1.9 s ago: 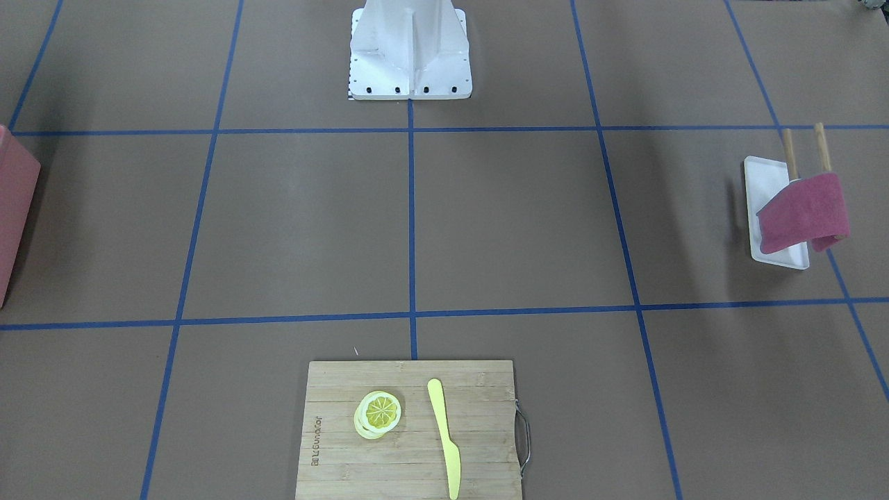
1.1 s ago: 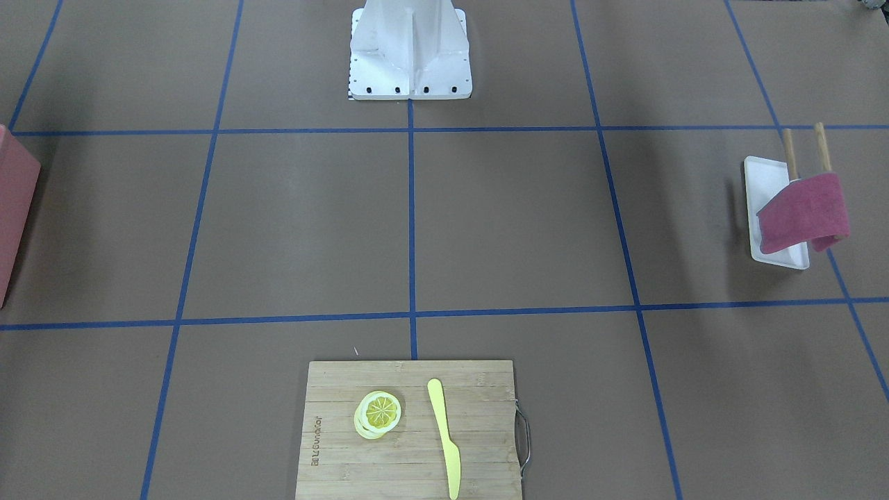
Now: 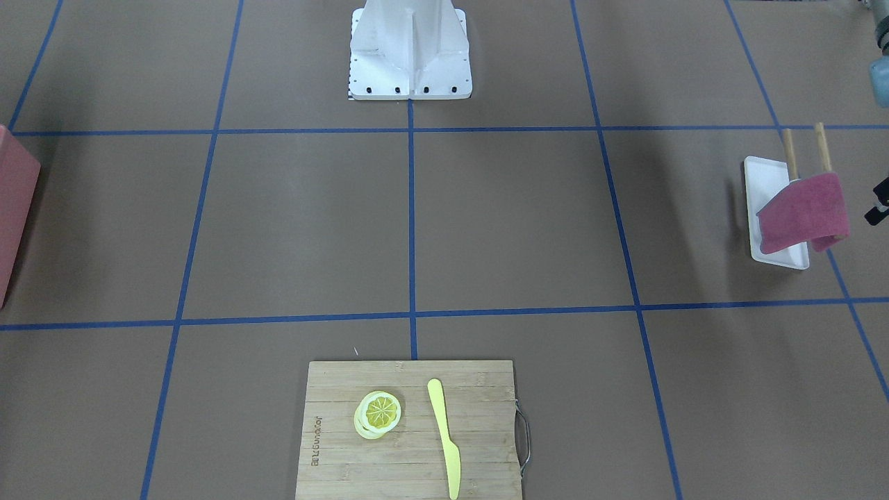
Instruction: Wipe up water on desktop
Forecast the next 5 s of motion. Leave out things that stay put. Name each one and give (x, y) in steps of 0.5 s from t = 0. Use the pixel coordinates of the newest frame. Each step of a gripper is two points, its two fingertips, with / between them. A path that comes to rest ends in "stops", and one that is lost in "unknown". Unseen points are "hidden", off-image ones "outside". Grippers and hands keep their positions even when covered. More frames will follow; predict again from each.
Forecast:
pink cloth: (806, 214) (806, 215) (807, 215) (812, 216) (816, 216) (793, 226) (750, 243) (708, 259) (637, 258) (542, 241) (450, 224)
robot's left gripper: outside/(868, 224) (863, 217)/(829, 210) (847, 216)/(833, 213) (841, 214)/(839, 214) (841, 211)/(839, 211) (860, 221)/(858, 221) (851, 237)/(850, 237) (772, 248)/(771, 248) (627, 257)/(626, 258) (530, 239)/(529, 239) (461, 212)/(460, 212)
robot's right gripper: outside outside outside outside outside outside outside (91, 195)/(22, 228) (216, 199)/(155, 232) (333, 182)/(280, 211) (378, 162)/(330, 187)

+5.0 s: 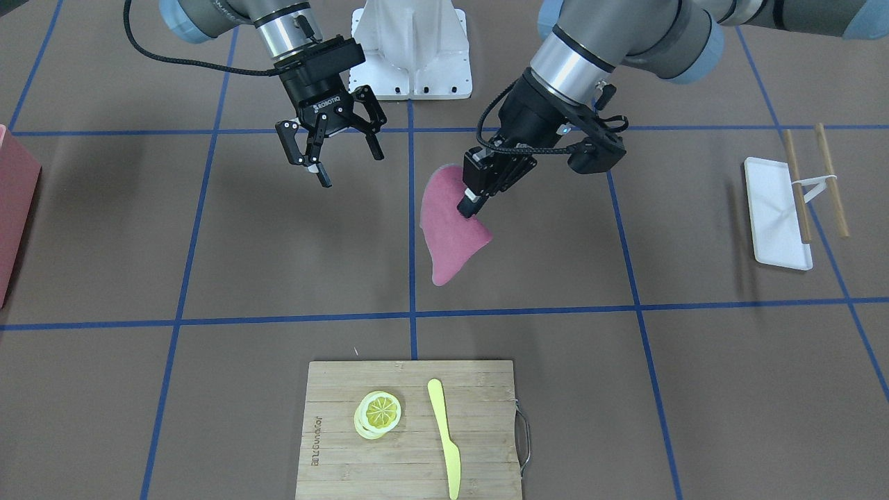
pink cloth: (451, 225) (418, 194) (389, 168) (381, 159) (379, 155) (380, 153) (382, 155) (383, 159) (362, 181) (342, 203) (320, 223)
robot's left gripper: (463, 213)/(462, 213) (426, 181)/(425, 181) (396, 153)/(395, 153) (386, 144)/(384, 144) (385, 140)/(383, 140) (387, 140)/(386, 140) (388, 142)/(387, 142) (417, 152)/(404, 151) (497, 179)/(454, 173) (629, 224)/(580, 215) (838, 242)/(770, 227)
robot's right gripper: (377, 162)/(329, 187) (382, 161)/(335, 184) (385, 160)/(338, 183) (388, 161)/(346, 183) (381, 171)/(355, 184) (374, 177)/(361, 183) (368, 180)/(366, 180) (366, 181)/(365, 181) (357, 190)/(355, 190) (331, 217)/(329, 217) (298, 234)/(297, 234)

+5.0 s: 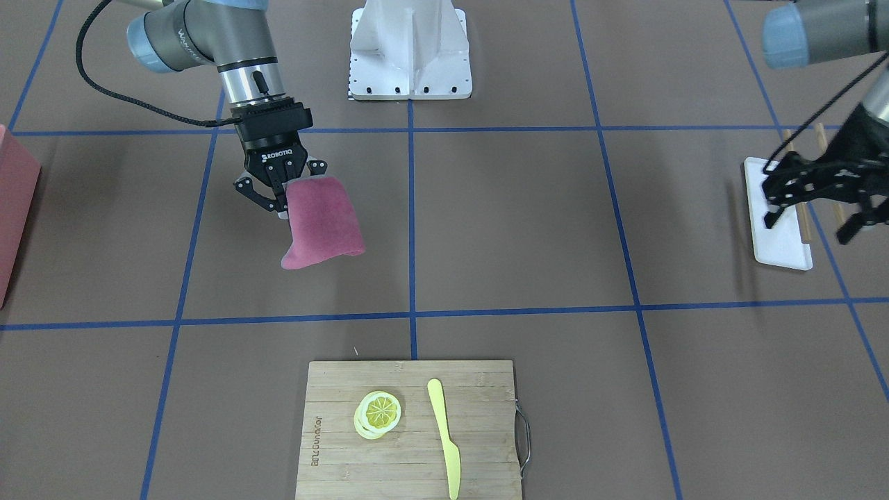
pink cloth: (322, 224) (277, 220) (234, 215) (227, 191) (219, 166) (210, 180) (235, 195) (273, 209) (319, 214) (369, 195) (307, 191)
robot's left gripper: (826, 242)/(760, 227) outside outside outside outside stops
robot's right gripper: (300, 233)/(298, 234) (264, 241)/(262, 241) (207, 210)/(205, 210) (186, 182)/(185, 182) (191, 151)/(190, 151) (179, 163)/(178, 163) (176, 190)/(175, 191) (229, 205)/(228, 206) (303, 207)/(302, 208) (358, 187)/(357, 187) (297, 182)/(296, 182)

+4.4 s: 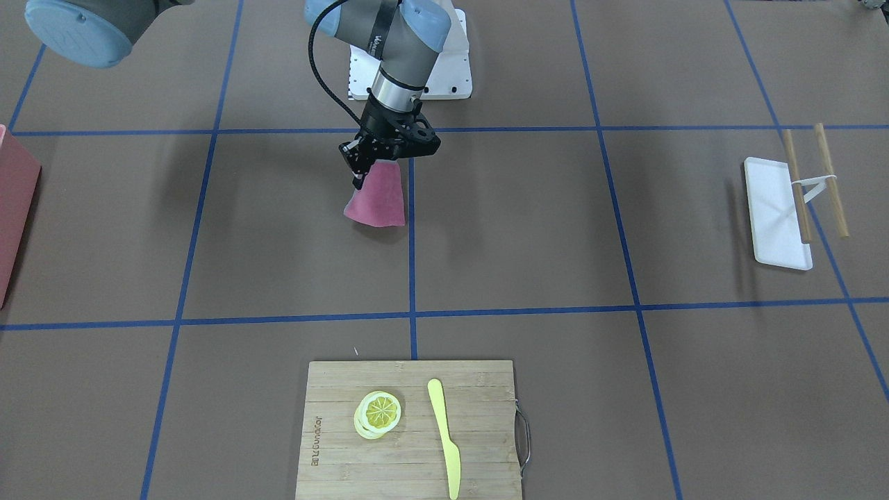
pink cloth: (378, 196) (317, 192) (250, 189) (181, 186) (242, 188) (308, 191) (375, 193) (320, 189) (253, 186) (257, 188) (355, 198)
robot's right gripper: (354, 188)/(353, 188) (313, 184)/(312, 184) (197, 169)/(195, 169) (150, 167)/(149, 167) (244, 175)/(242, 175) (340, 187)/(339, 187) (366, 187)/(365, 187) (253, 167)/(251, 167) (157, 161)/(156, 161) (237, 178)/(236, 178) (337, 188)/(336, 188)

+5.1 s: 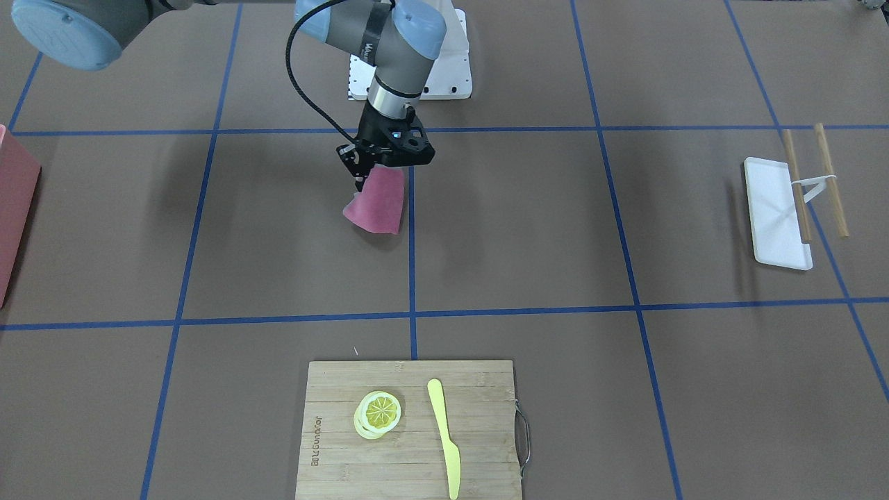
pink cloth: (378, 200) (384, 184) (249, 193) (133, 203) hidden hidden hidden hidden hidden hidden hidden
robot's right gripper: (359, 189)/(358, 189) (375, 175)/(374, 175) (252, 165)/(250, 165) (66, 181)/(64, 182) outside outside outside outside outside outside outside

